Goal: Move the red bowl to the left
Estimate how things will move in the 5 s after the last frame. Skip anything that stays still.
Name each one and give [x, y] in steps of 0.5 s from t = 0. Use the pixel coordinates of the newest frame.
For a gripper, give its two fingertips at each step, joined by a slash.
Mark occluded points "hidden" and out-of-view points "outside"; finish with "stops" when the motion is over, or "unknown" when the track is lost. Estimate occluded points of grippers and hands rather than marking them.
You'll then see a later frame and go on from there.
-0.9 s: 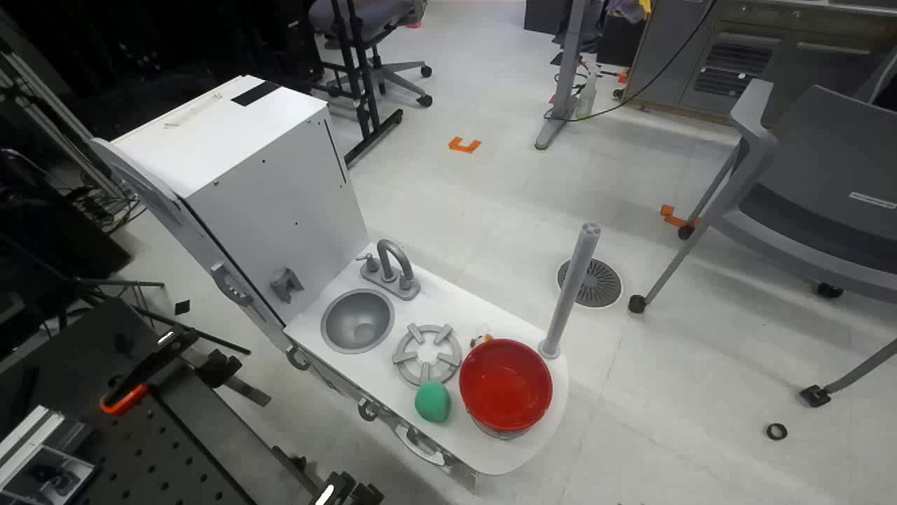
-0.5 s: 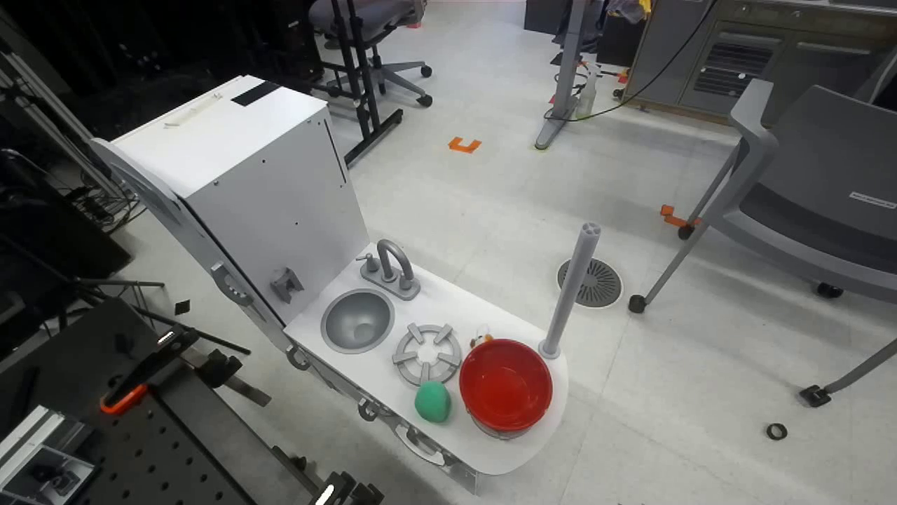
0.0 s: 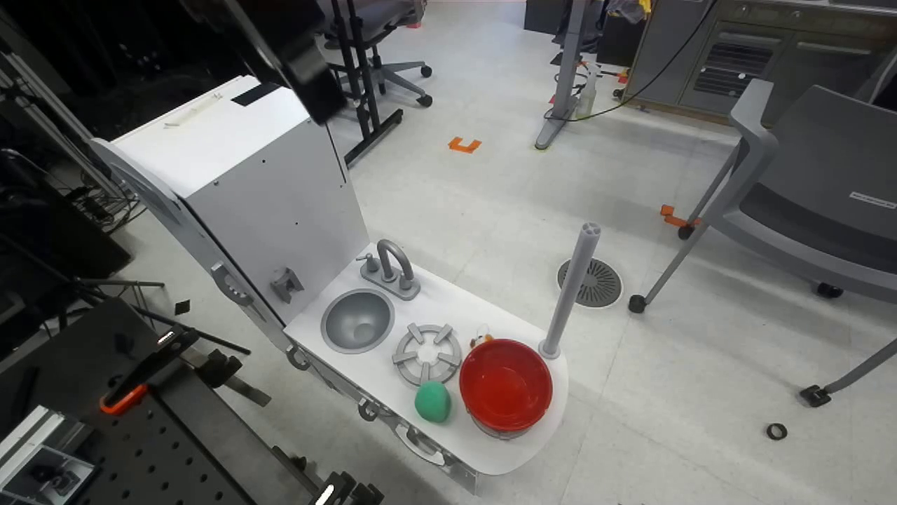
red bowl: [506, 384] [506, 384] [506, 384] [506, 384] [506, 384] [506, 387] [505, 422] [468, 426] [459, 429] [454, 380] [450, 347]
black robot gripper: [334, 118]/[285, 87] [384, 206]/[342, 180] [434, 295]/[399, 272] [474, 371]/[443, 351] [475, 386]/[448, 363] [482, 384]/[459, 365] [474, 396]/[468, 390] [450, 387]/[446, 382] [437, 388]/[434, 383] [429, 348]/[425, 343] [424, 322]/[420, 317]

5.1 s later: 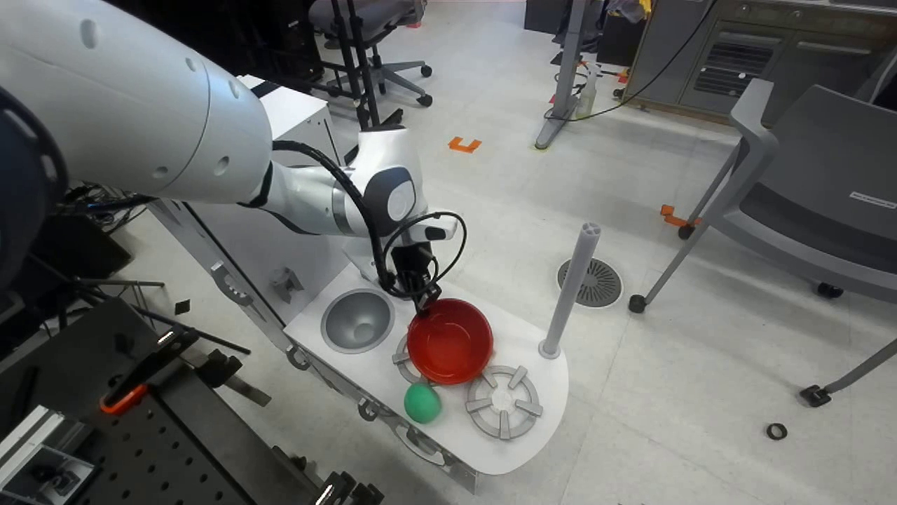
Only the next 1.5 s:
red bowl: [450, 342] [441, 343] [432, 344] [432, 344]
black robot gripper: [423, 318]/[419, 314] [415, 321]/[411, 316] [406, 323]/[402, 318] [411, 321]/[394, 308]

